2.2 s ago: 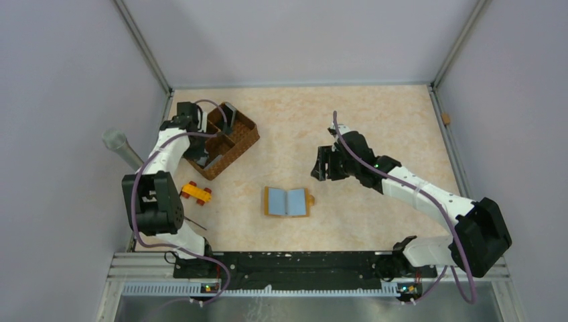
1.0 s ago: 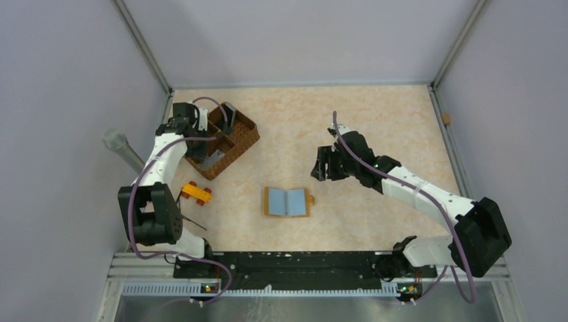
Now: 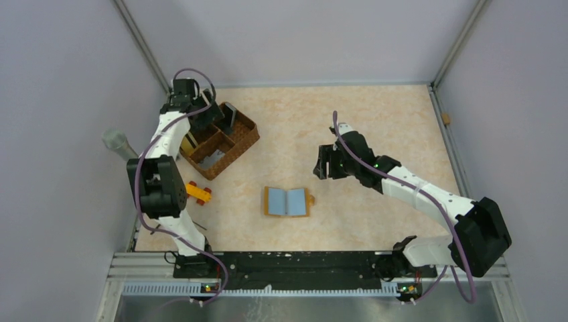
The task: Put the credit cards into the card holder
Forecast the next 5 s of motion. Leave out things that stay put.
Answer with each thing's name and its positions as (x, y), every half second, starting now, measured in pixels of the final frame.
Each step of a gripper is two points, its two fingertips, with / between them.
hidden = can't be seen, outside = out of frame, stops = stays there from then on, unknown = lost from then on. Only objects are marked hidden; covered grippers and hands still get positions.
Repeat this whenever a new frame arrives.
brown wicker basket: (220, 141) (220, 141) (221, 141) (229, 143) (241, 147) stops
black credit card: (228, 117) (228, 117) (229, 117) (241, 120) (261, 126) (268, 129) (268, 129) (268, 129) hidden hidden hidden
robot's left gripper: (206, 126)/(221, 116) (212, 130)/(222, 123) (218, 130)/(223, 128) (228, 135)/(232, 133) (249, 139)/(254, 137) (232, 135)/(253, 129) (204, 135)/(229, 129) stops
robot's right gripper: (315, 171)/(330, 168) (316, 171)/(330, 169) (316, 171)/(331, 169) (316, 171)/(330, 169) (317, 174)/(332, 172) (297, 140)/(314, 137) (275, 120)/(292, 117) (265, 128)/(281, 124) (269, 127)/(283, 123) (268, 127)/(282, 122) (268, 125)/(278, 121)

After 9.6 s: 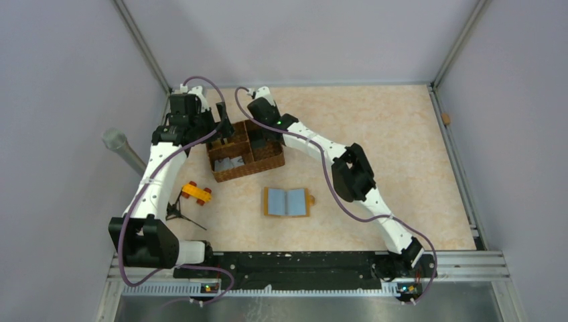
black credit card: hidden hidden hidden hidden hidden hidden (288, 165) (285, 174) (286, 166) (288, 181) (290, 198)
robot's left gripper: (209, 137)/(233, 130) (209, 137)/(233, 130) (209, 137)/(233, 130) (209, 137)/(233, 130) (211, 137)/(234, 131) (251, 134)/(269, 138) (277, 158)/(284, 167) (285, 179)/(285, 179) (286, 170)/(286, 170) (261, 187)/(278, 185) (257, 208)/(273, 203)
robot's right gripper: (270, 124)/(275, 121) (270, 122)/(272, 121) (270, 118)/(270, 118) (268, 126)/(268, 126) (266, 117)/(266, 117) (296, 119)/(296, 119) (293, 159)/(293, 159) (291, 168)/(294, 159) (288, 164)/(288, 164) (295, 188)/(295, 188) (292, 197)/(292, 197)

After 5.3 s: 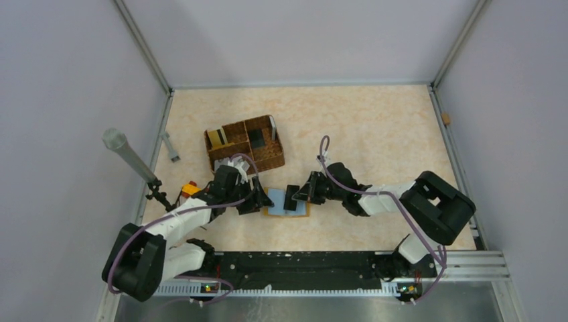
robot's left gripper: (261, 208)/(273, 204) (265, 207)/(272, 204) (265, 206)/(271, 204) (265, 206)/(271, 204) (266, 206)/(270, 204) (266, 205)/(270, 204) (267, 205)/(270, 204) (268, 206)/(270, 205) (269, 205)/(271, 204) (273, 202)/(274, 202) (264, 197)/(275, 193)
robot's right gripper: (293, 197)/(293, 197) (292, 197)/(292, 197) (294, 197)/(294, 197) (293, 203)/(293, 203) (290, 204)/(290, 204) (288, 205)/(288, 205) (282, 203)/(283, 204) (283, 198)/(291, 199) (285, 200)/(294, 200) (281, 202)/(289, 201) (277, 191)/(293, 187)

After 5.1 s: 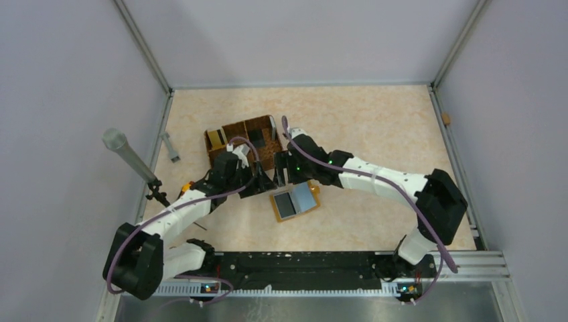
robot's left gripper: (262, 190)/(275, 186) (236, 161)/(253, 153) (242, 162)/(254, 156) (244, 161)/(254, 155) (244, 160)/(254, 155) (246, 160)/(255, 155) stops
robot's right gripper: (276, 180)/(293, 175) (279, 136)/(296, 132) (266, 124)/(281, 120) (267, 127)/(282, 123) (271, 124)/(285, 120) (272, 124)/(283, 121) (271, 124)/(280, 120) (271, 123)/(277, 121) (270, 121)/(277, 118) (268, 119)/(272, 117) (265, 120)/(276, 116)

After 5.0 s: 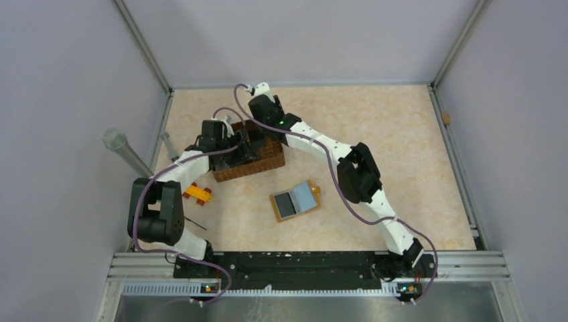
robot's right gripper: (265, 120)/(276, 116) (267, 122)/(278, 117) (268, 127)/(279, 122) (271, 124)/(281, 120) (271, 123)/(278, 119) (271, 118)/(276, 116) (272, 118)/(272, 118) (268, 123)/(276, 120) (270, 126)/(282, 120) (271, 127)/(283, 122) (274, 129)/(284, 125)

